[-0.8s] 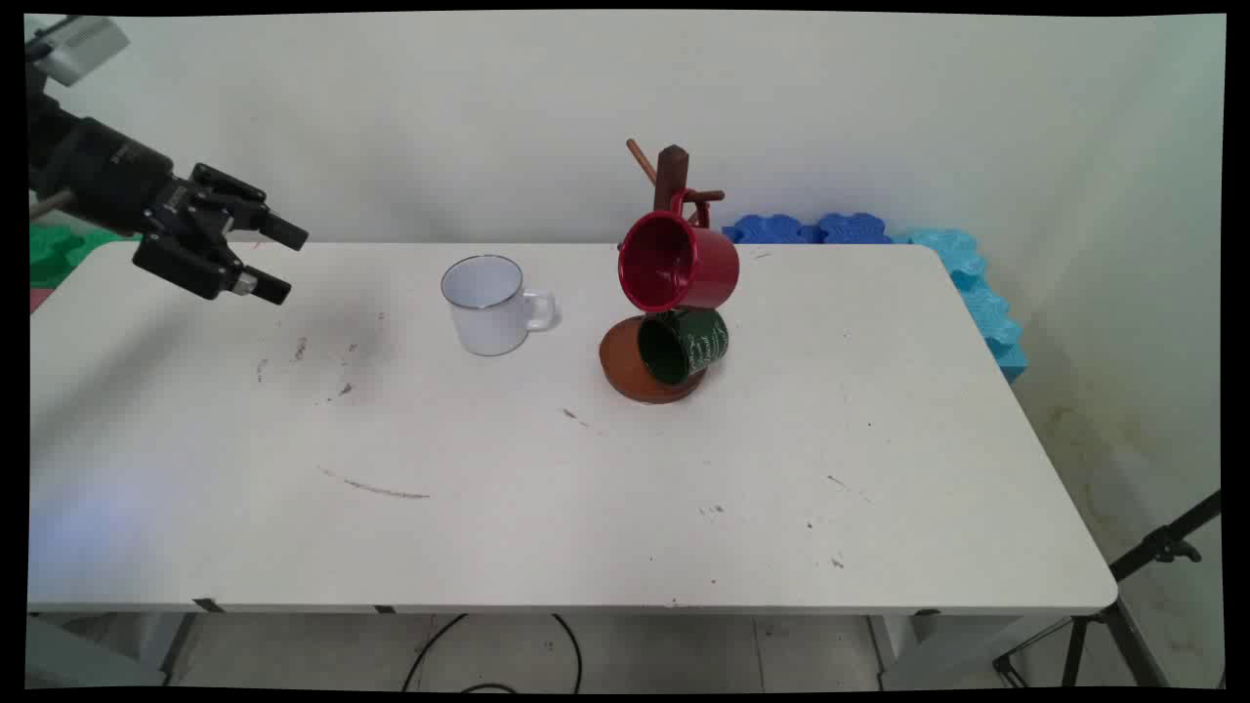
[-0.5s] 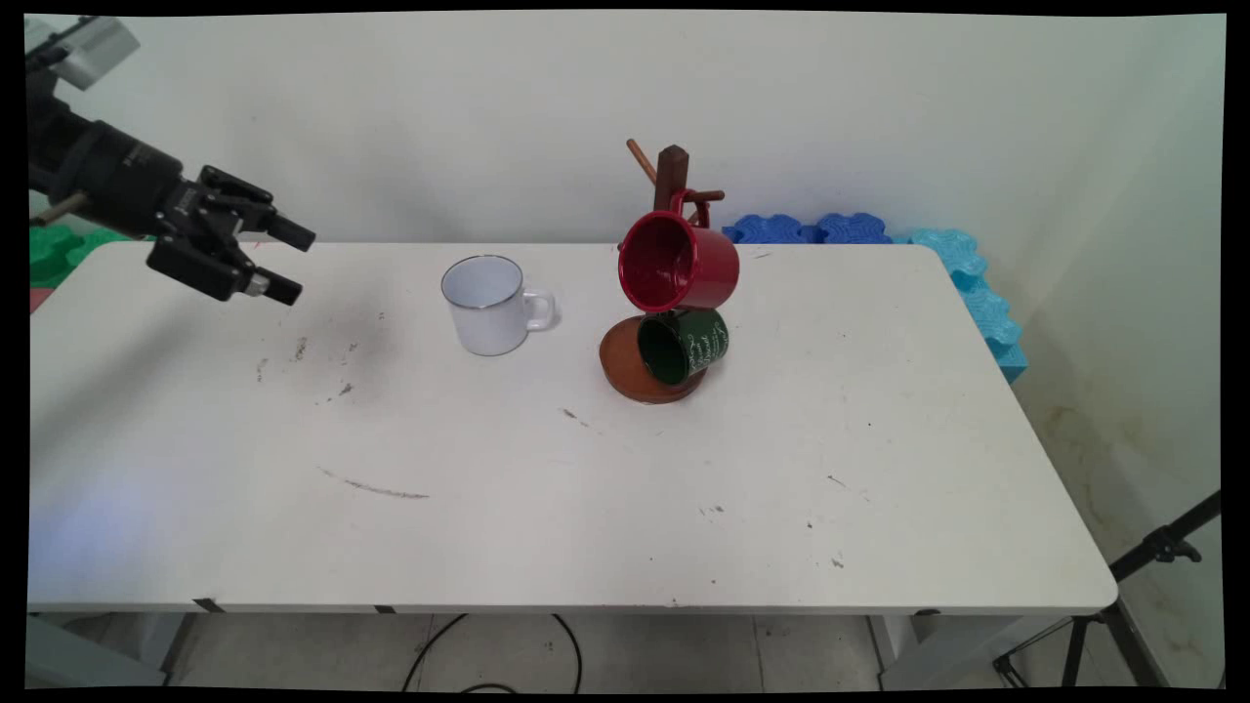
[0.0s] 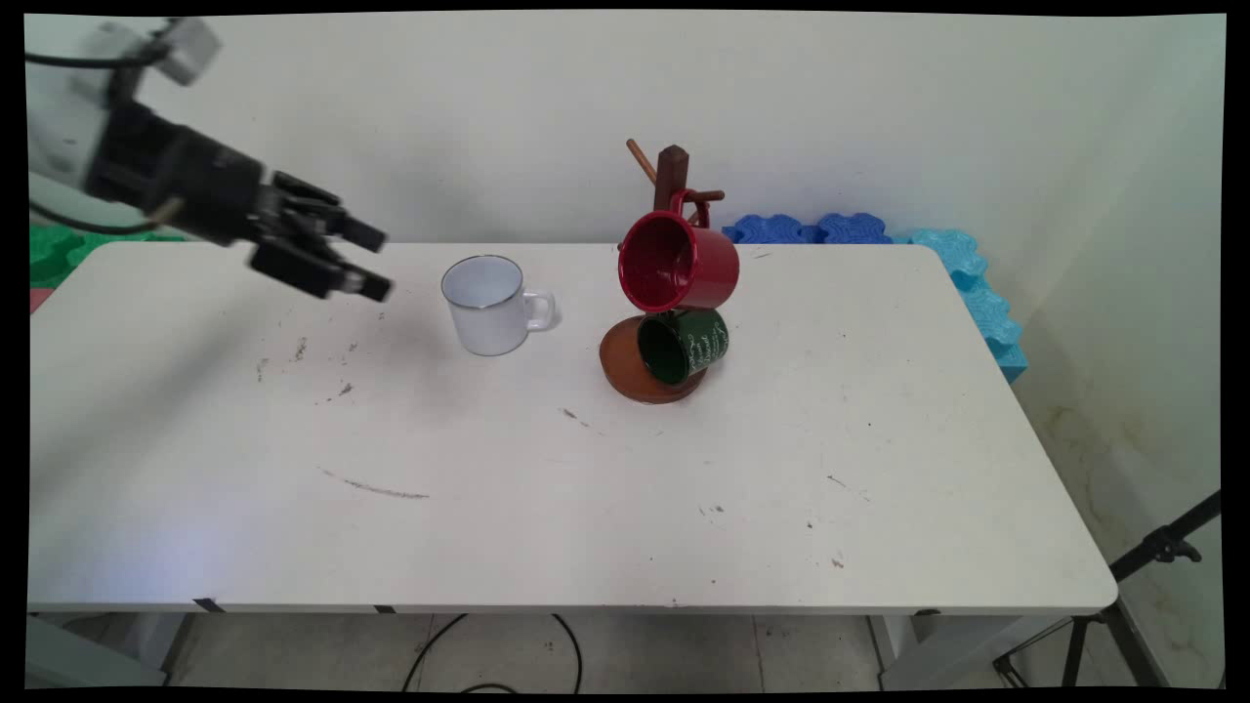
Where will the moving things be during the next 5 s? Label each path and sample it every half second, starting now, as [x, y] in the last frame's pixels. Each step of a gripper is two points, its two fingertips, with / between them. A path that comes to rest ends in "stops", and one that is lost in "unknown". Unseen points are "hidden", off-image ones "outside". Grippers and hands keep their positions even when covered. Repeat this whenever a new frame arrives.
robot gripper: [387, 291]/[383, 242] [495, 291]/[471, 246] [590, 292]/[549, 251] [666, 294]/[615, 255] [723, 297]/[664, 259] [746, 302]/[687, 264] [743, 296]/[693, 267] [739, 290]/[708, 272] [745, 280]/[718, 264] [743, 274]/[715, 258] [728, 275]/[700, 259]

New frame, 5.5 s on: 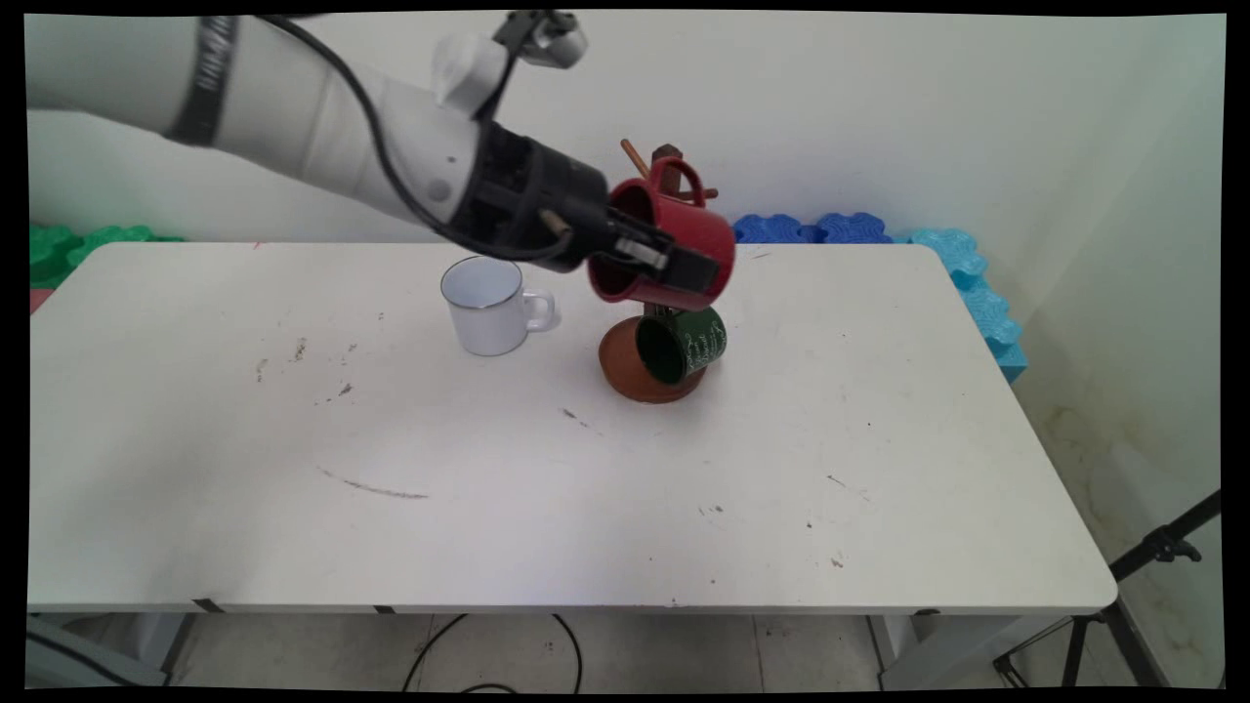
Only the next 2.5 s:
red mug: [662, 242] [587, 251] [490, 289] [435, 323] [419, 347] [432, 362]
robot gripper: [713, 275]/[684, 260] [632, 296]/[609, 276] [496, 344]/[490, 318] [421, 381]/[427, 354] [398, 404]/[407, 376] [408, 414]/[417, 388]

